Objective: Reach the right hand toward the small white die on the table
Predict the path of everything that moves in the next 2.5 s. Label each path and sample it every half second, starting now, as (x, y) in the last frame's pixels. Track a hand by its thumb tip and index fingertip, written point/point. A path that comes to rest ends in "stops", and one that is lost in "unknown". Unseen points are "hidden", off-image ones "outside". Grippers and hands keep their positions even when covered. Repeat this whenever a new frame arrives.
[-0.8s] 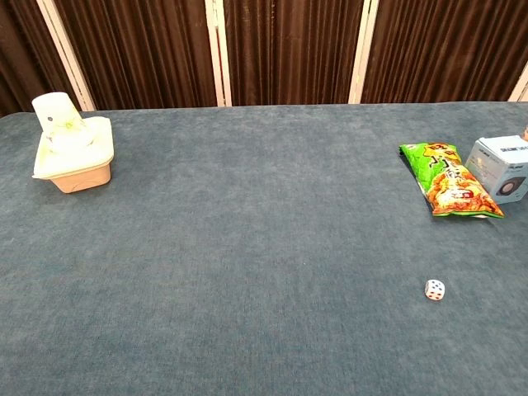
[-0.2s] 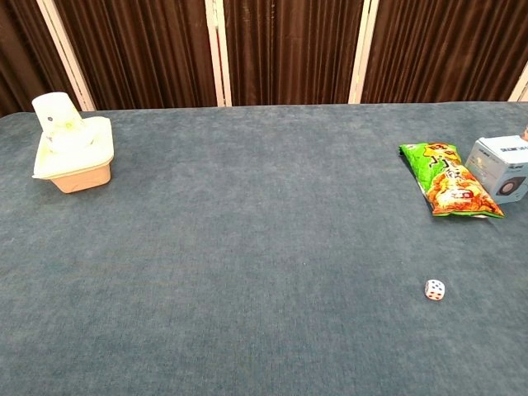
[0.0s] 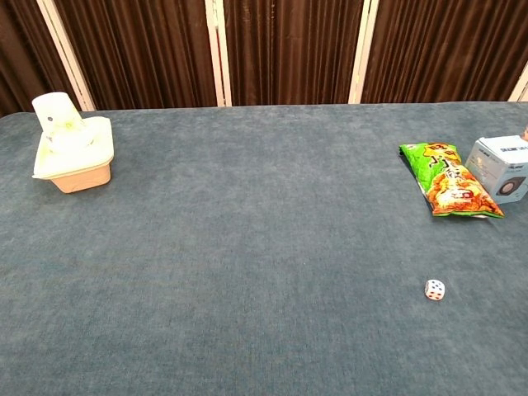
black robot hand: outside (526, 304)/(455, 273) (514, 310)/(443, 280) (509, 324)/(436, 295) (512, 329)/(434, 299) (512, 314)/(431, 280)

